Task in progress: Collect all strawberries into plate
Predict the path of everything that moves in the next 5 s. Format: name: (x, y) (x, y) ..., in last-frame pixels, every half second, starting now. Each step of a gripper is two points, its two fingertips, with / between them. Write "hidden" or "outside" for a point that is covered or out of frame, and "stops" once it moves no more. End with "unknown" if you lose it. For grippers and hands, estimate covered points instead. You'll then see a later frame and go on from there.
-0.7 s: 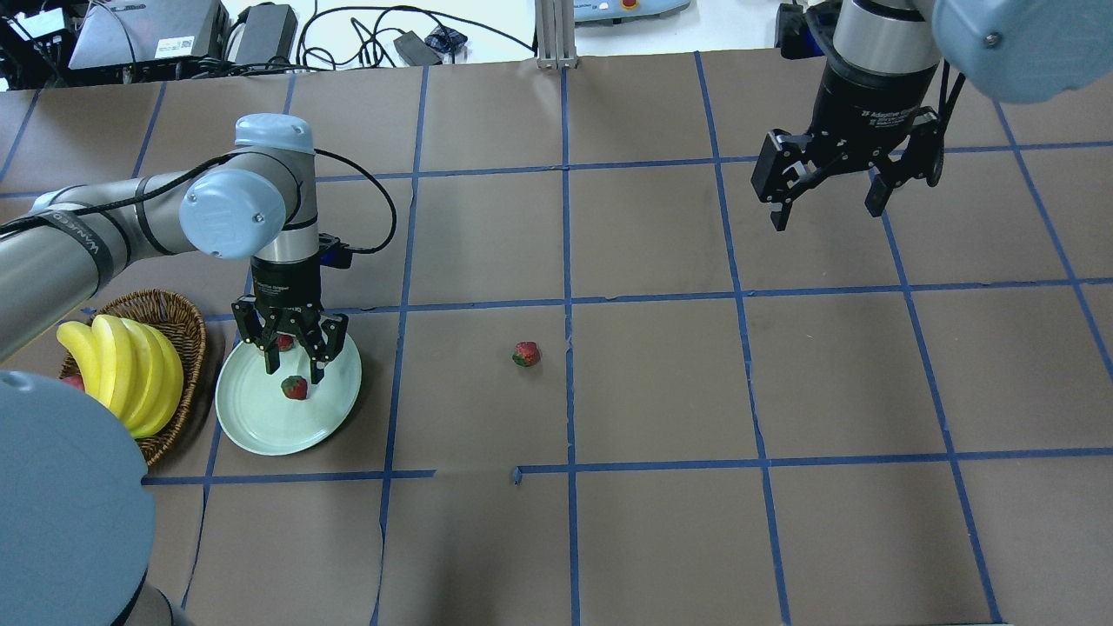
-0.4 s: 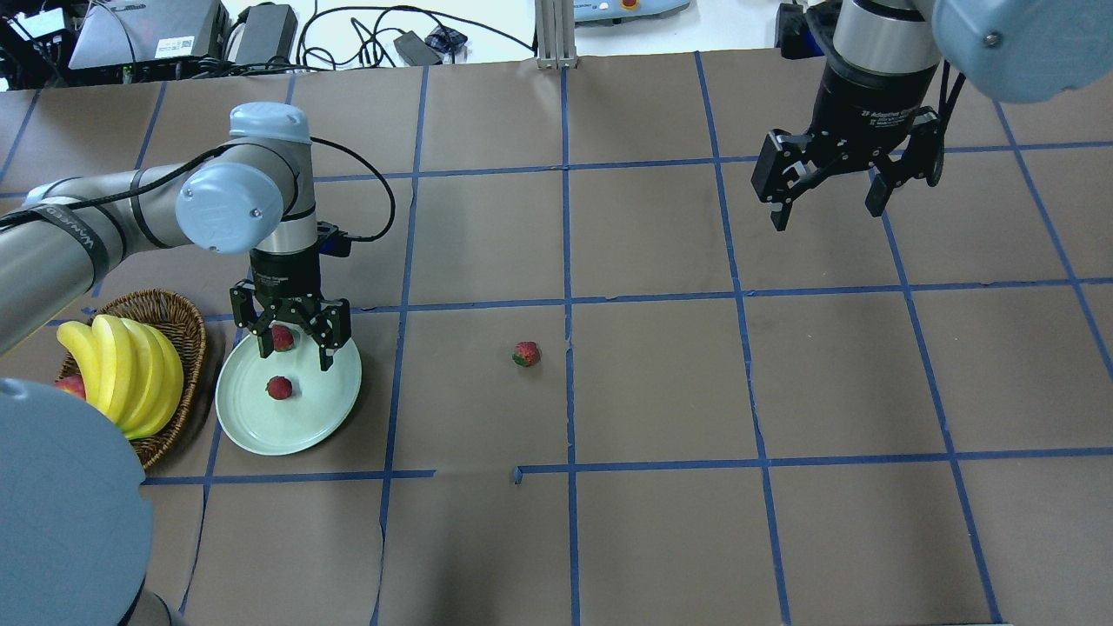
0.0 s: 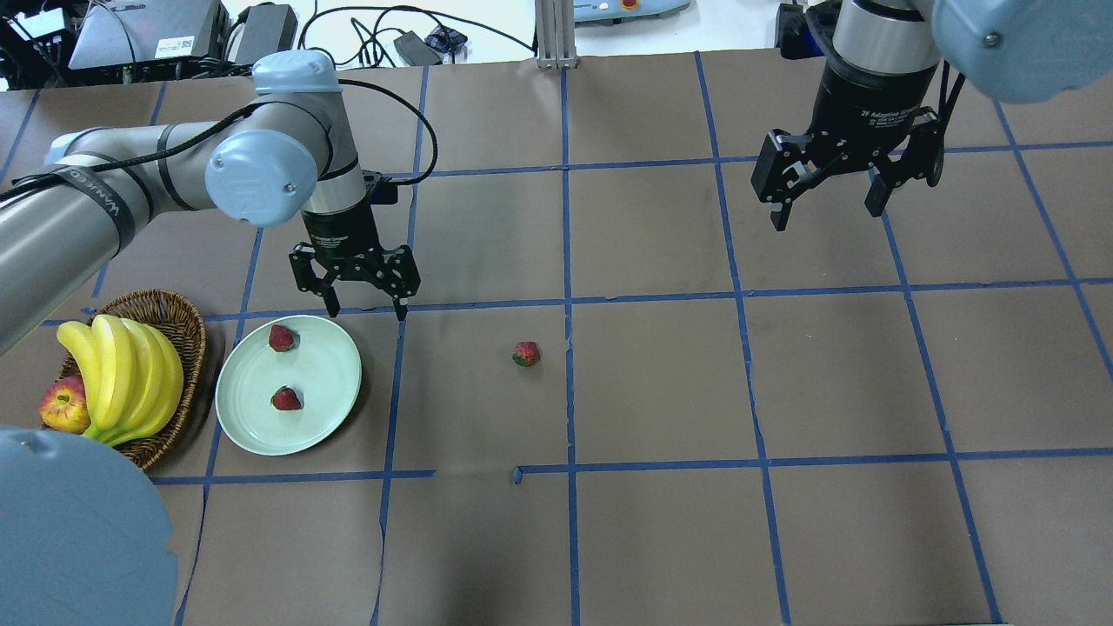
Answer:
red strawberry: (285, 398) (288, 397) (289, 396) (289, 396) (289, 396) (289, 396) (289, 396) (288, 404) (286, 417) (285, 429) (285, 429)
strawberry with green top: (525, 353) (525, 353) (525, 353) (525, 353) (524, 357) (482, 340) (427, 335) (371, 354) (316, 384) (266, 412) (265, 410)
robot's left gripper: (338, 315)/(400, 317) (436, 307)/(496, 302) (490, 328)/(547, 321) (507, 348)/(544, 344) (512, 360)/(534, 358) (483, 341)/(505, 340) (373, 340)/(396, 343) (292, 359)/(314, 364) (265, 343)/(324, 354) (263, 263)/(332, 271) (243, 197)/(323, 201)

